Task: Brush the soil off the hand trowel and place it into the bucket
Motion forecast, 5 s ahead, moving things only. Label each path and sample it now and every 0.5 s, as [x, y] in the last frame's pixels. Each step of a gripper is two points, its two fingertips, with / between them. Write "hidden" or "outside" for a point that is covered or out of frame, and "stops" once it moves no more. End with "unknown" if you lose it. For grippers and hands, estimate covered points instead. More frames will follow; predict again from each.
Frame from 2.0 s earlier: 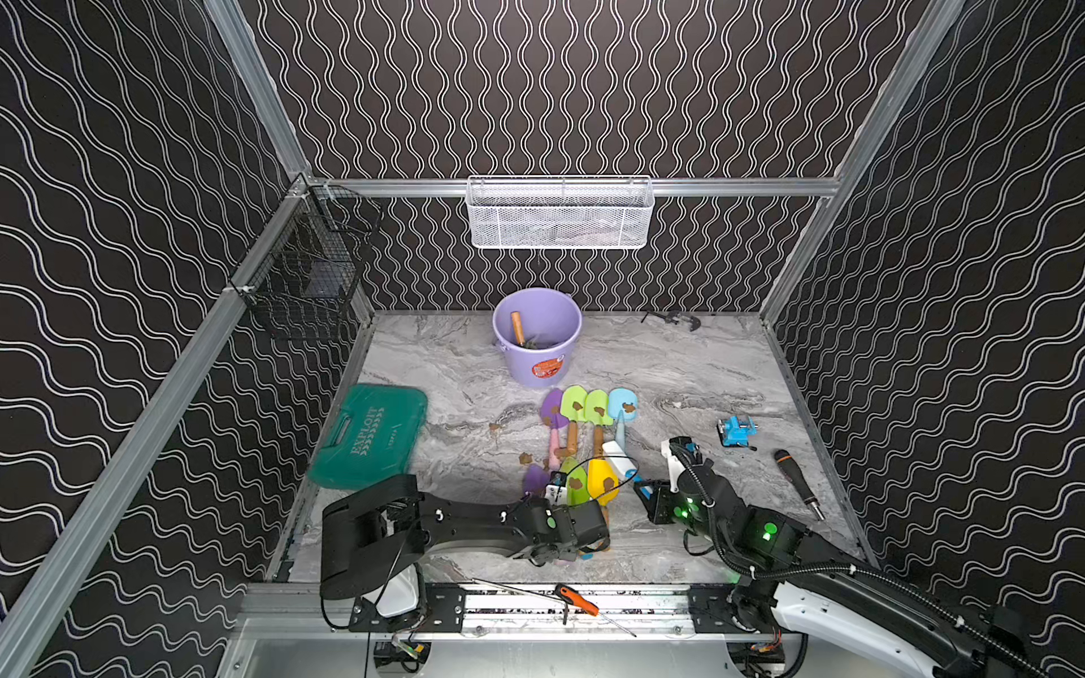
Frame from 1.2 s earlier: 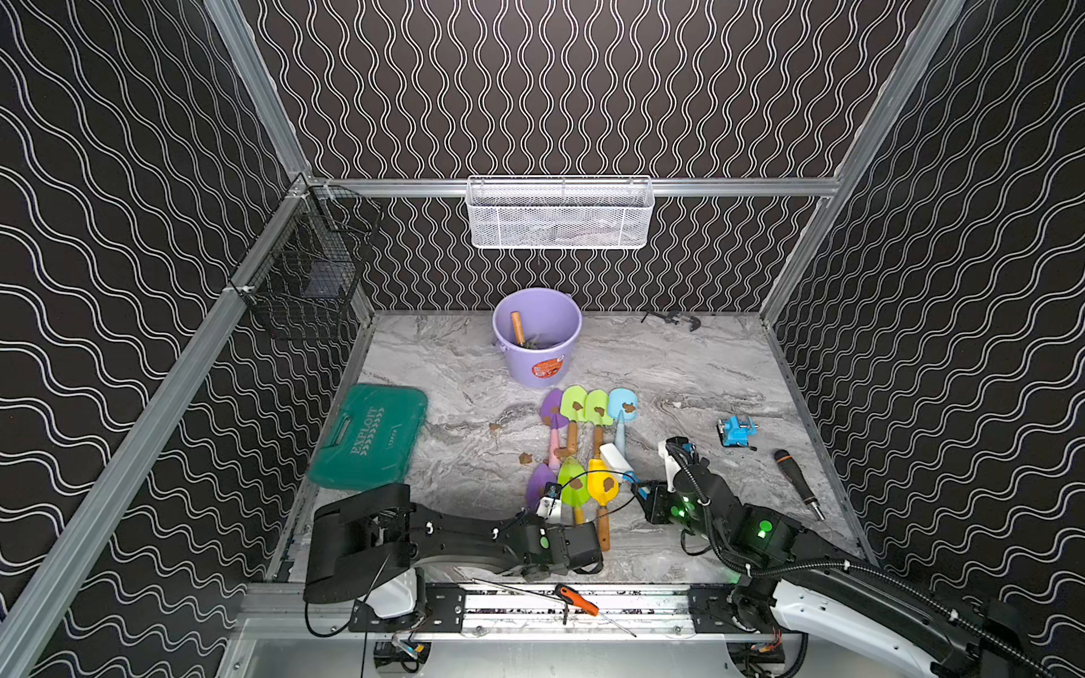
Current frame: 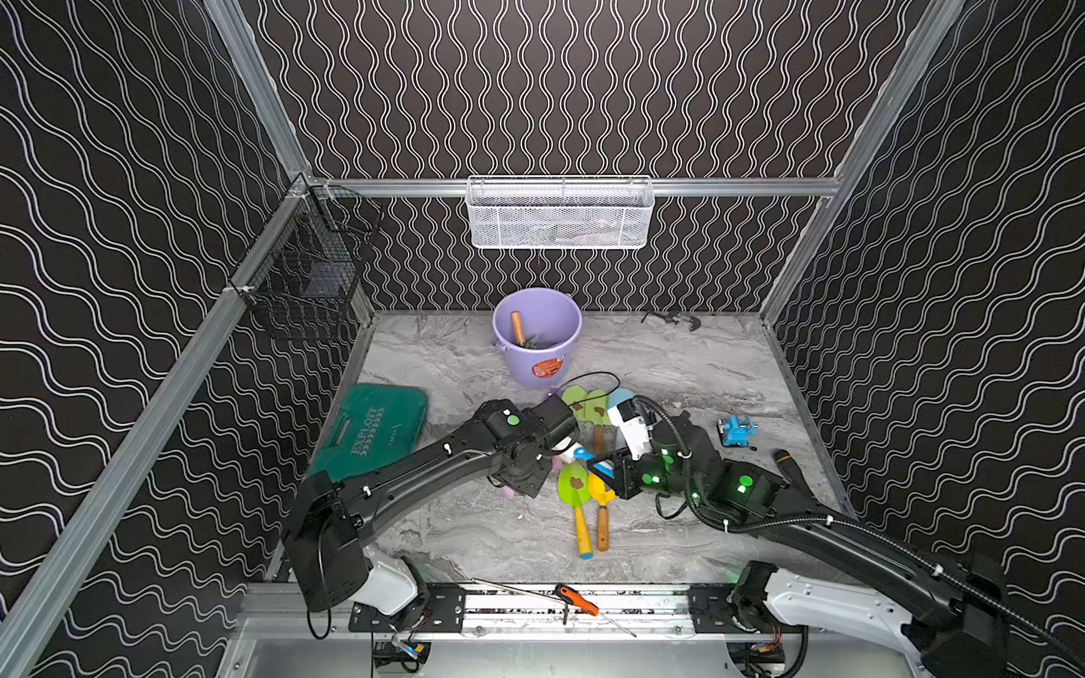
blue and white brush: [588, 461] [587, 447] [580, 444] [562, 456] [560, 453] [567, 437] [599, 424] [600, 410] [573, 411] [549, 422] [574, 422]
purple trowel with pink handle: [532, 464] [533, 460] [528, 459] [519, 459] [513, 462] [516, 461] [521, 453] [534, 424] [499, 435] [492, 445] [512, 451]
robot's left gripper: [516, 476]/[525, 482] [520, 471]/[529, 477] [514, 470]/[524, 476] [504, 470]/[513, 476] [496, 478]/[505, 483] [498, 482]/[508, 487] [500, 483]/[510, 485] [536, 453]/[541, 447] [485, 458]/[495, 458] [479, 461]/[490, 463] [494, 481]/[504, 482]
robot's right gripper: [587, 465]/[593, 462] [588, 449]/[596, 446] [573, 458]/[580, 455] [563, 456]/[569, 452] [561, 449]/[568, 446] [557, 453]/[564, 451] [598, 434]/[604, 433] [615, 431]/[621, 431] [589, 418]/[595, 417] [546, 444]/[552, 441] [579, 416]/[586, 415]

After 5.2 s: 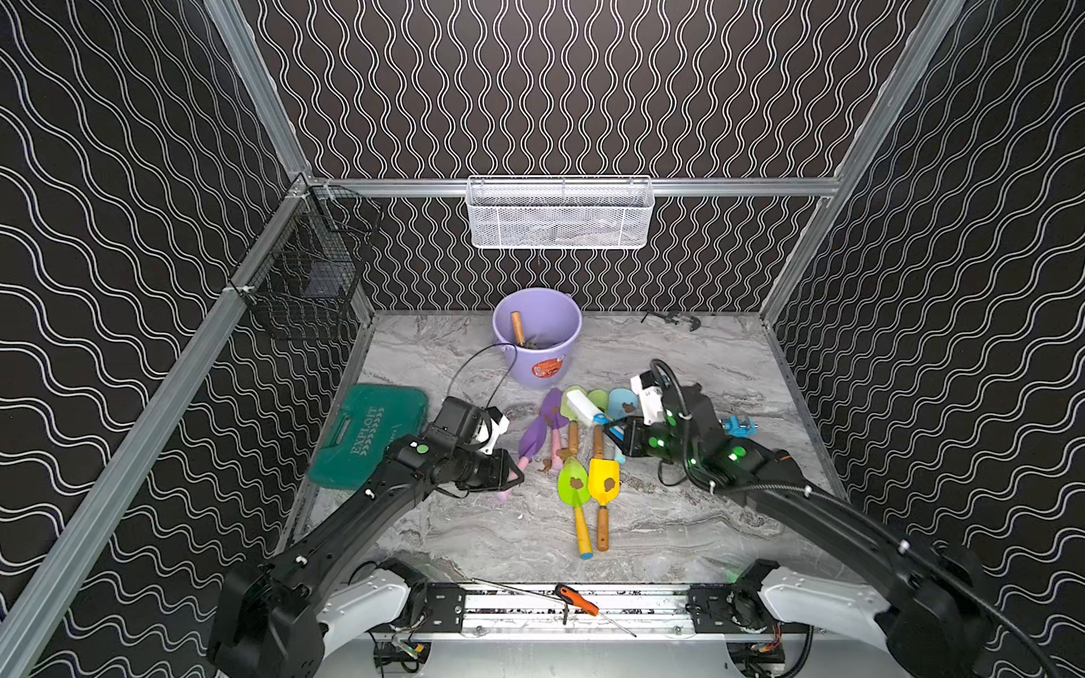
blue and white brush: [597, 419] [600, 420] [578, 407] [564, 414] [559, 427] [550, 414] [551, 400] [535, 410] [549, 413] [576, 407] [609, 407]
purple trowel with pink handle: [524, 453] [515, 413] [513, 403] [513, 403] [513, 400] [512, 395] [497, 437] [505, 442] [500, 444] [513, 436] [539, 398]
robot's left gripper: [515, 479]/[523, 479] [517, 423]/[516, 417] [517, 419]/[515, 413] [517, 422]/[515, 415] [517, 426]/[515, 420] [514, 416]/[516, 412] [499, 464]/[506, 460] [500, 465]/[510, 466] [493, 464]/[503, 465] [504, 463]/[513, 462] [536, 425]/[538, 419]
robot's right gripper: [604, 428]/[610, 428] [610, 436]/[613, 438] [588, 408]/[590, 409] [567, 420]/[570, 421] [569, 419]/[573, 420] [551, 420]/[555, 422] [564, 410]/[567, 412] [540, 422]/[547, 421] [535, 440]/[542, 438] [584, 398]/[591, 398] [609, 421]/[614, 421]

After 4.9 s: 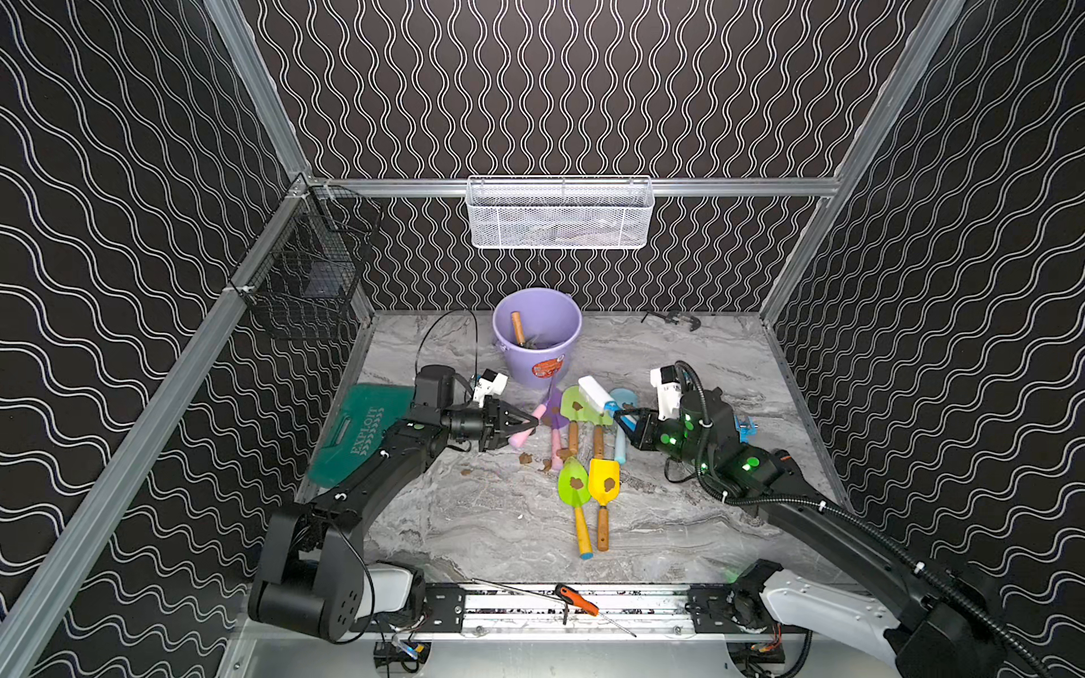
blue and white brush: [609, 407] [609, 408] [614, 414] [620, 414] [625, 420] [623, 429] stops
purple trowel with pink handle: [537, 412] [546, 344] [537, 327] stops
robot's left gripper: [535, 429]/[537, 423] [542, 367]/[550, 365] [526, 356]/[535, 356] [513, 328]/[537, 330] [505, 425]/[535, 429] [538, 452]/[565, 458] [542, 437]/[566, 442] [534, 449]/[557, 455] [547, 445]/[566, 450] [547, 448]/[561, 452] [545, 432]/[553, 435]
robot's right gripper: [615, 415]/[620, 415] [616, 418]/[622, 419] [622, 423]/[628, 424] [626, 424]/[632, 425] [634, 435]/[640, 436] stops

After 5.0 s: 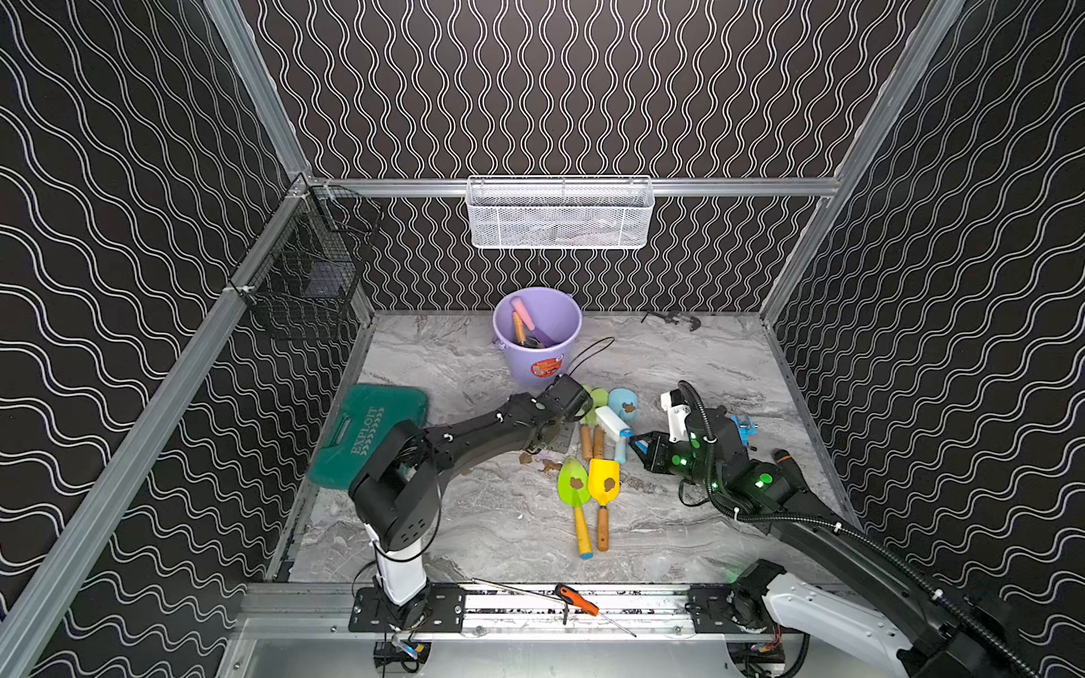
blue and white brush: [622, 431] [617, 429] [566, 464] [551, 463] [558, 454] [566, 436] [568, 431] [569, 428] [566, 432] [555, 437] [544, 431]
purple trowel with pink handle: [553, 417] [532, 441] [517, 459] [514, 463] [514, 464] [515, 462] [516, 460] [517, 460] [518, 458] [515, 455] [504, 453]
robot's left gripper: [545, 432]/[553, 435] [518, 454]/[527, 458] [503, 481]/[513, 485] [500, 484]/[510, 488] [501, 482]/[511, 486] [501, 479]/[511, 483] [501, 474]/[511, 478] [499, 478]/[509, 482] [507, 474]/[517, 477] [509, 470]/[519, 471] [493, 469]/[503, 472]
robot's right gripper: [630, 440]/[636, 441] [626, 440]/[631, 440] [577, 474]/[582, 471] [558, 470]/[563, 468] [565, 450]/[572, 447] [568, 443]/[574, 441] [562, 448]/[567, 446] [573, 432]/[578, 431] [571, 439]/[577, 438] [555, 453]/[560, 452] [553, 436]/[559, 434]

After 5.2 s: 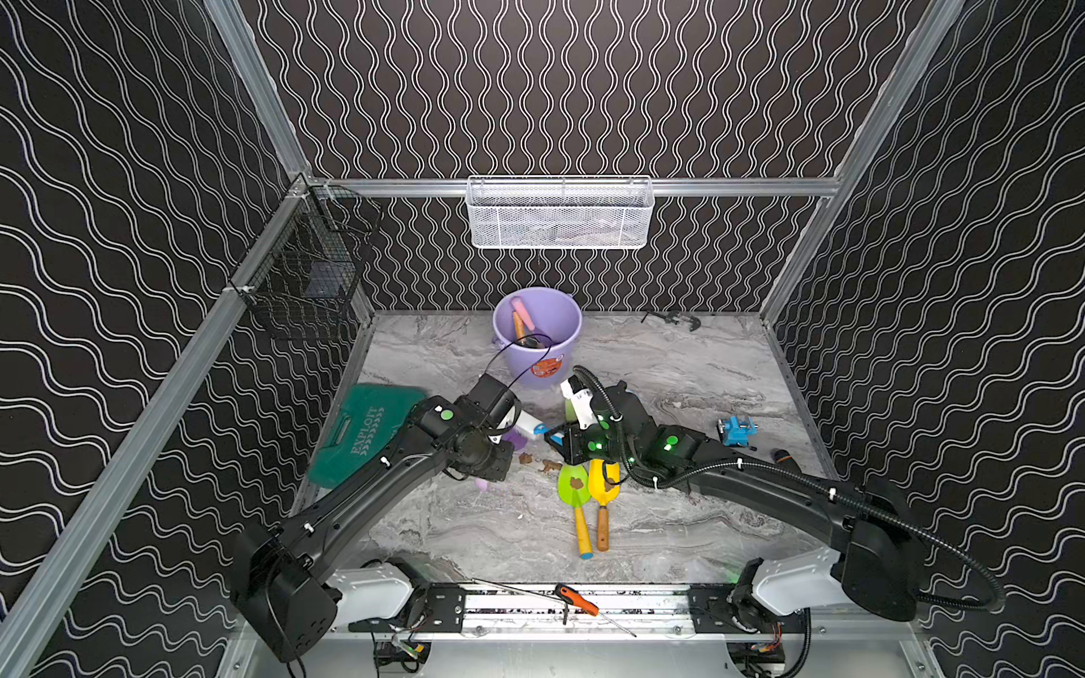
blue and white brush: [539, 429] [568, 429] [609, 422] [592, 419] [577, 414] [577, 412] [582, 408] [575, 395] [575, 413] [570, 437] [575, 428]
purple trowel with pink handle: [500, 453] [507, 453] [512, 442] [518, 425] [522, 413] stops
robot's left gripper: [491, 466]/[501, 469] [495, 471]/[505, 473] [504, 460]/[513, 458] [516, 436]/[519, 431] [517, 430]/[519, 424] [517, 424]/[519, 417] [516, 423]/[518, 417] [518, 415]/[518, 409] [518, 419]/[519, 413] stops
robot's right gripper: [545, 437]/[552, 435] [574, 435]/[580, 435] [614, 433]/[619, 434] [605, 436]/[608, 437] [588, 427]/[591, 428] [580, 434]/[583, 435] [593, 404]/[597, 405] [586, 404]/[588, 406] [575, 448]/[578, 450] [572, 426]/[575, 428] [588, 439]/[590, 440]

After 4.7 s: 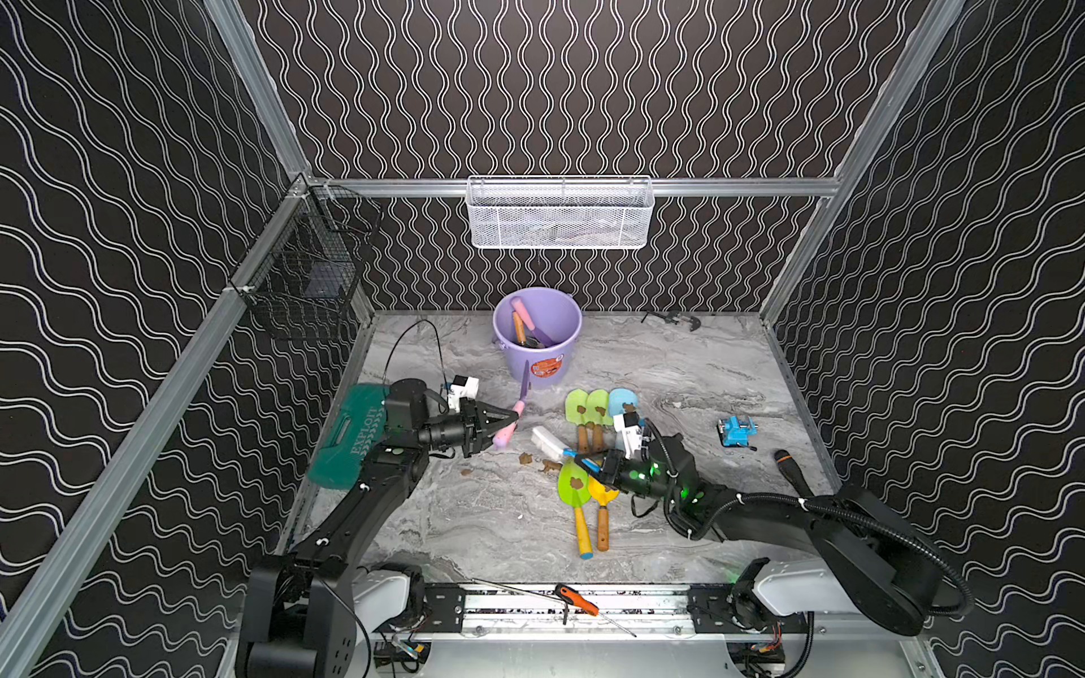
blue and white brush: [566, 451] [581, 414] [570, 404] [560, 410] [566, 417] [562, 415] [570, 414] [571, 414] [577, 415] [584, 405] [587, 388]
purple trowel with pink handle: [515, 405] [514, 410] [515, 407] [513, 407] [513, 405] [520, 411] [508, 430] [517, 439] [530, 435] [523, 426] [507, 418]
robot's left gripper: [516, 424]/[518, 417] [515, 429]/[516, 423] [516, 427]/[517, 421] [517, 426]/[517, 420] [518, 425]/[518, 418] [525, 434]/[528, 429] [512, 459]/[518, 456] [508, 468]/[516, 466] [536, 454]/[540, 451] [509, 452]/[517, 451] [494, 448]/[504, 450]
robot's right gripper: [576, 457]/[579, 459] [591, 422]/[594, 424] [579, 412]/[582, 414] [569, 416]/[571, 417] [573, 431]/[576, 433] [568, 419]/[571, 422] [575, 413]/[577, 415] [582, 425]/[584, 427] [593, 426]/[596, 426] [584, 424]/[589, 423] [560, 409]/[566, 408]

